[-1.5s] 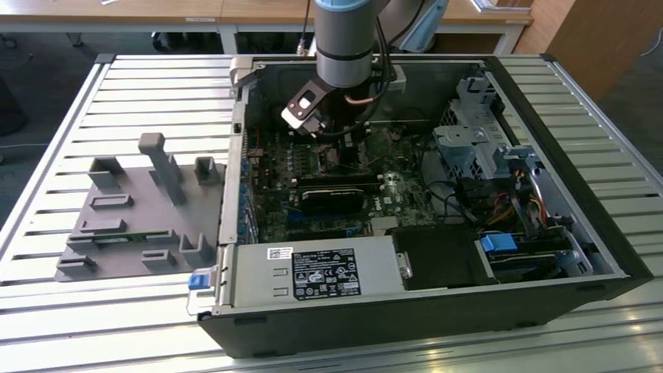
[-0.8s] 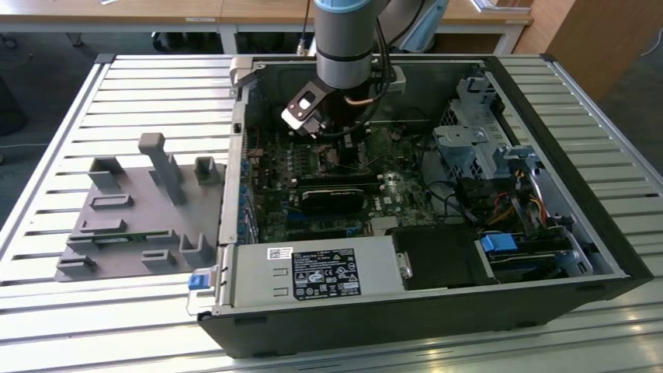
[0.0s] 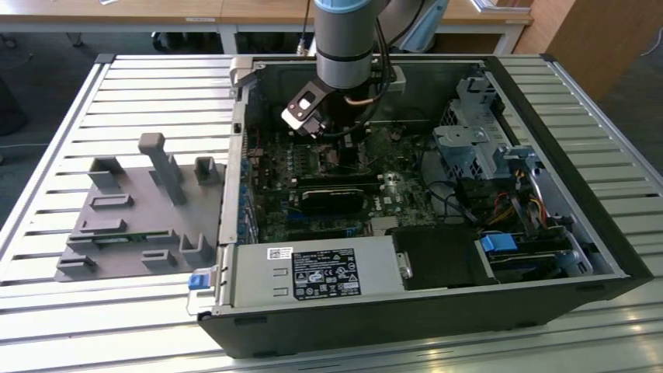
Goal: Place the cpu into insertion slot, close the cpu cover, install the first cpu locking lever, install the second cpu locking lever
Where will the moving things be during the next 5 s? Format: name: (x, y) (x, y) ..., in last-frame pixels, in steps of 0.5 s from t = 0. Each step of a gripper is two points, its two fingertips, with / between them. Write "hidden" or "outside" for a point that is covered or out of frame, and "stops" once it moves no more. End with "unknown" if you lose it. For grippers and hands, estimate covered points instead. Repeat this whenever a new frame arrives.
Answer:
gripper: (341, 174)/(338, 155) (342, 174)/(338, 153) (341, 174)/(338, 153) (342, 172)/(338, 151) (342, 171)/(338, 150) (342, 171)/(338, 150) (342, 171)/(338, 150) (342, 169)/(338, 148) (341, 166)/(339, 152) (341, 162)/(340, 157) (341, 159)/(341, 158)

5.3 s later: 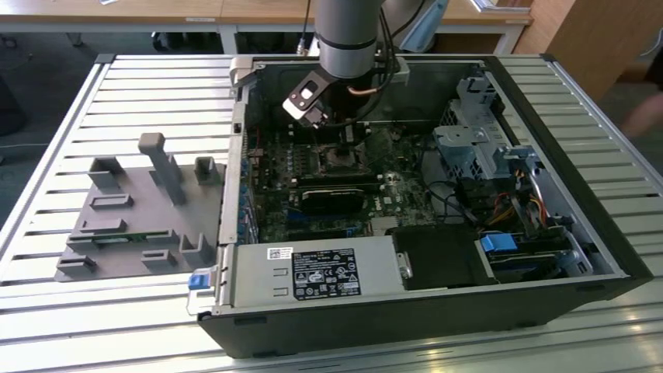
gripper: (341, 159)/(341, 158) (341, 159)/(341, 158) (341, 158)/(341, 157) (341, 157)/(341, 156) (341, 157)/(341, 156) (341, 156)/(341, 155) (341, 154)/(341, 153) (342, 152)/(341, 151) (342, 147)/(342, 146) (343, 139)/(343, 138) (344, 137)/(343, 136)

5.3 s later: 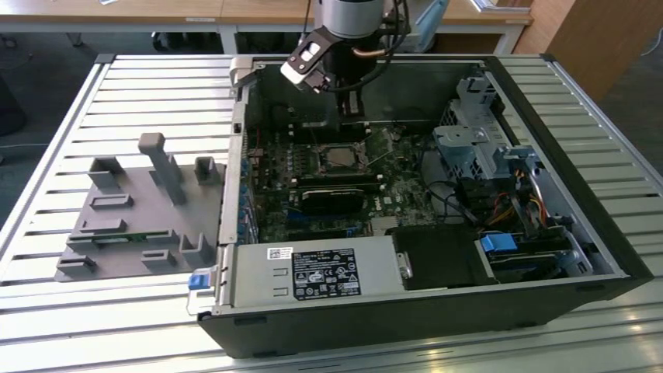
gripper: (344, 138)/(344, 137) (345, 141)/(345, 140) (354, 141)/(353, 140) (365, 141)/(364, 140) (369, 140)/(368, 140) (371, 141)/(371, 140) (372, 141)/(371, 140) (373, 141)/(373, 140) (376, 141)/(375, 140) (381, 141)/(381, 140) (387, 141)/(386, 140)

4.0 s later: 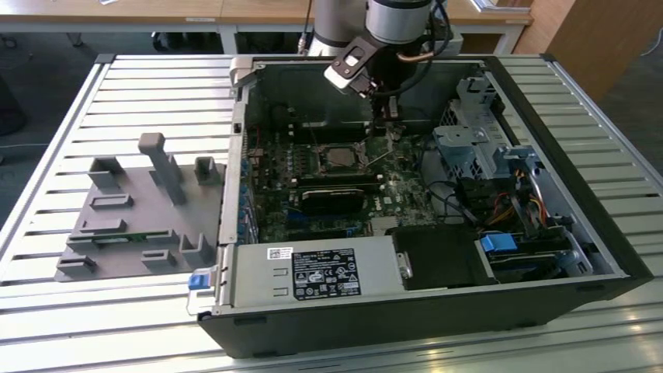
gripper: (376, 141)/(375, 140) (381, 141)/(381, 140) (387, 141)/(386, 140) (390, 141)/(389, 140) (390, 140)/(390, 140) (392, 140)/(392, 139) (395, 139)/(395, 138) stops

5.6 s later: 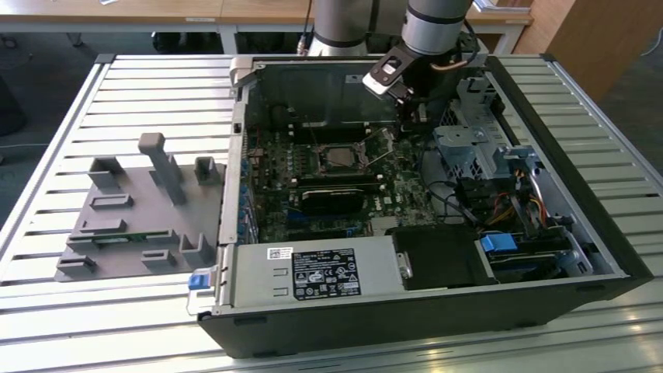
gripper: (399, 143)/(399, 142) (399, 143)/(399, 143) (397, 144)/(397, 143) (396, 145)/(396, 144) (393, 146)/(393, 145) (390, 146)/(390, 145) (387, 146)/(387, 145) (384, 147)/(384, 146) (382, 147)/(381, 146) stops

